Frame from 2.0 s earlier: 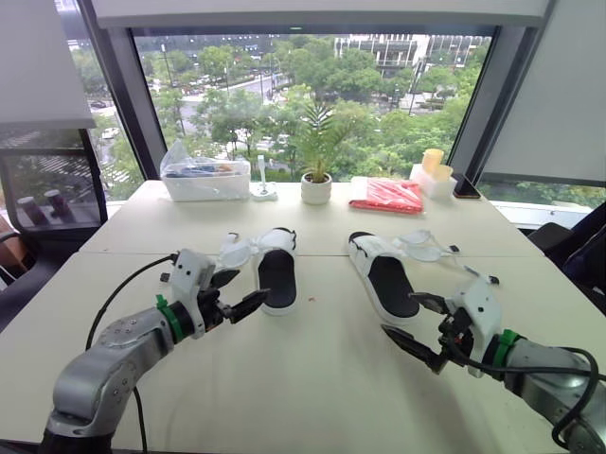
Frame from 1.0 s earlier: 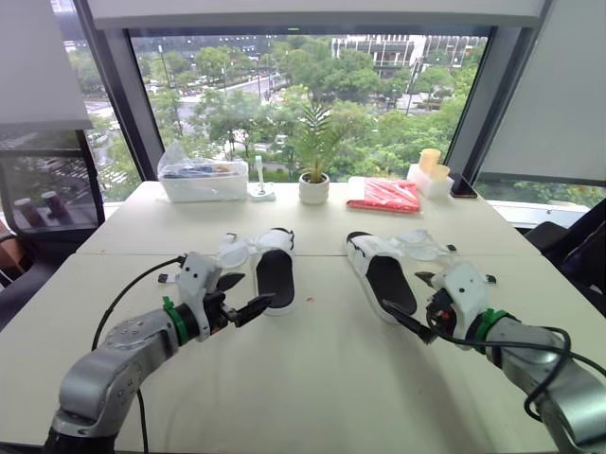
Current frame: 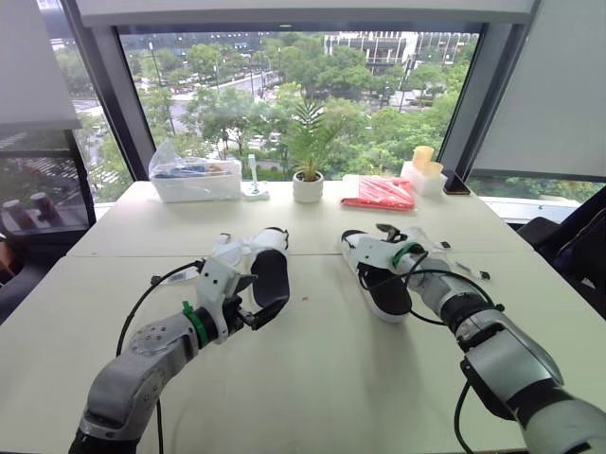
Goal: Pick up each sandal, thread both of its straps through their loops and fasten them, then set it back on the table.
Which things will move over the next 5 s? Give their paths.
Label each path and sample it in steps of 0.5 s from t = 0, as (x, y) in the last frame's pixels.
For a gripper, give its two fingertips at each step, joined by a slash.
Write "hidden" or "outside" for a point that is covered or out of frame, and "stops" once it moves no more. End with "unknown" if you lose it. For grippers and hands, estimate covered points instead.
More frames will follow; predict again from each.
white sandal with black insole: (383, 274) (381, 274) (372, 316) (365, 348) (369, 353) (372, 354) (374, 355) (379, 353) stops
left gripper: (258, 276)/(288, 297) (257, 276)/(288, 297) (260, 274)/(291, 295) (266, 285)/(295, 309) (274, 304)/(292, 328) (293, 323)/(301, 342) (319, 343)/(321, 356) (332, 355)/(332, 361) stops
right gripper: (364, 246)/(358, 265) (360, 247)/(361, 261) (346, 293)/(351, 302) (339, 318)/(361, 340) (369, 320)/(392, 363) (396, 311)/(399, 354) (410, 289)/(388, 319) (394, 283)/(366, 296) (364, 281)/(350, 280) (357, 259)/(350, 256) (358, 264)/(356, 266)

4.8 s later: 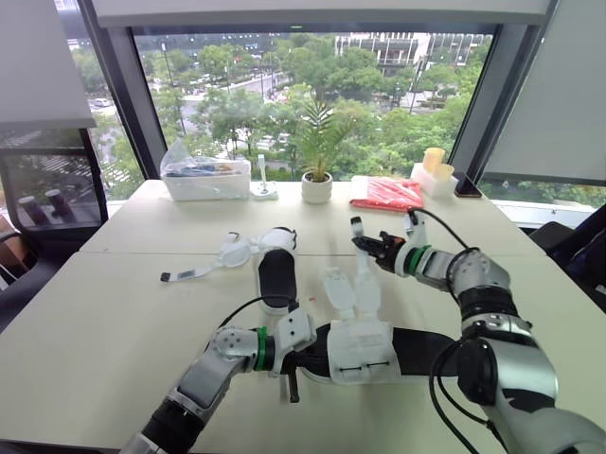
right gripper: (356, 243)/(351, 239) (360, 295)/(363, 305) (364, 348)/(375, 371) (368, 400)/(387, 437) (385, 394)/(402, 438) (401, 387)/(417, 438) (418, 381)/(432, 439) (419, 398)/(415, 436) (412, 414)/(404, 434) (398, 398)/(394, 402) (384, 354)/(380, 356)

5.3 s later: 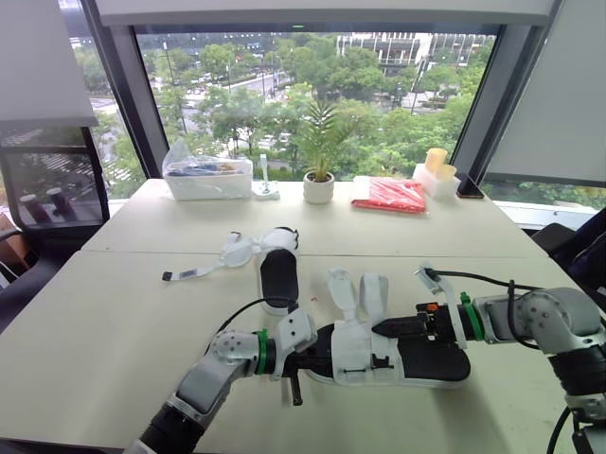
white sandal with black insole: (383, 354) (388, 359) (390, 362) (392, 364) (393, 364) (392, 358) (390, 358) (390, 358) (390, 357) stops
right gripper: (375, 328)/(371, 329) (372, 342)/(368, 345) (381, 366)/(374, 375) (397, 396)/(386, 415) (396, 392)/(384, 413) (383, 385)/(375, 402) (380, 391)/(377, 396) outside (397, 428)/(395, 435) (392, 391)/(388, 395) (386, 354)/(382, 355)

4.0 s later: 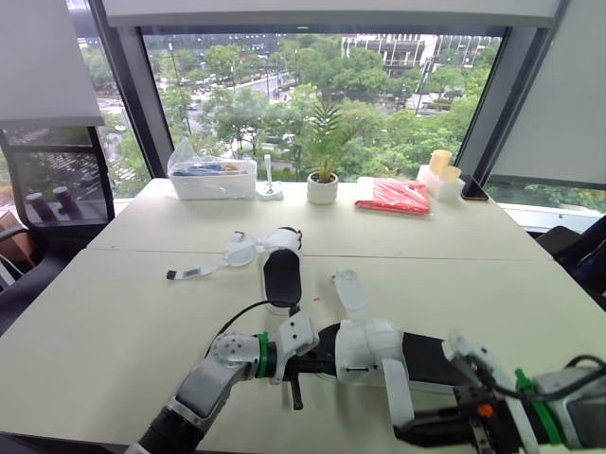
white sandal with black insole: (390, 357) (390, 355) (390, 353) (390, 351) (390, 349) (390, 349) (390, 349) (386, 345) stops
right gripper: (397, 428)/(395, 435) (392, 391)/(388, 395) (386, 354)/(382, 355) (381, 316)/(375, 316) (382, 290)/(375, 286) (410, 307)/(400, 299) (418, 311)/(412, 306) (390, 272)/(386, 269) (365, 261)/(362, 258) (349, 271)/(346, 268) (349, 284)/(347, 280)

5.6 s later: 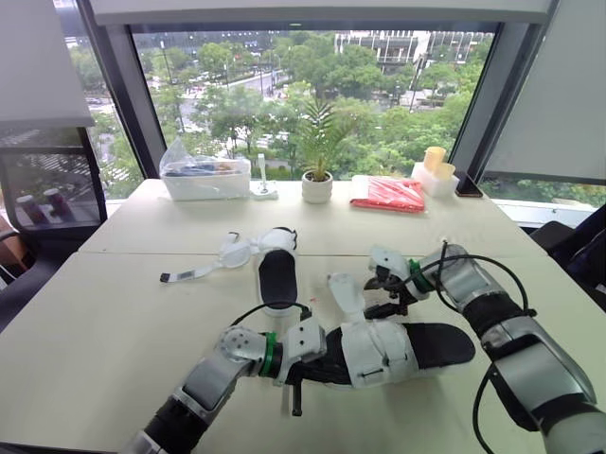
right gripper: (364, 288)/(362, 315) (385, 235)/(371, 268) (361, 292)/(351, 299) (336, 286)/(329, 286) (312, 263)/(306, 262) (320, 267)/(315, 266) (337, 332)/(333, 335) (350, 380)/(366, 412) (405, 405)/(430, 449) (411, 407)/(410, 452) (387, 400)/(376, 428)

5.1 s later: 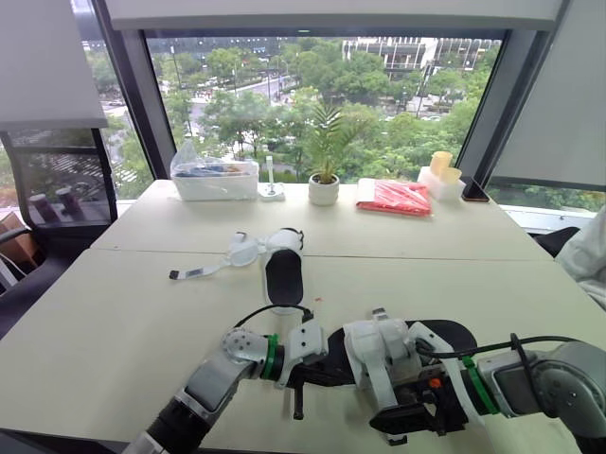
right gripper: (382, 398)/(369, 423) (372, 377)/(368, 380) (365, 329)/(362, 330) (361, 332)/(357, 333) (358, 335)/(354, 336) (358, 347)/(354, 348) (362, 342)/(359, 343) (361, 342)/(357, 344) (359, 343)/(356, 345) (358, 347)/(354, 349) (355, 353)/(352, 354)

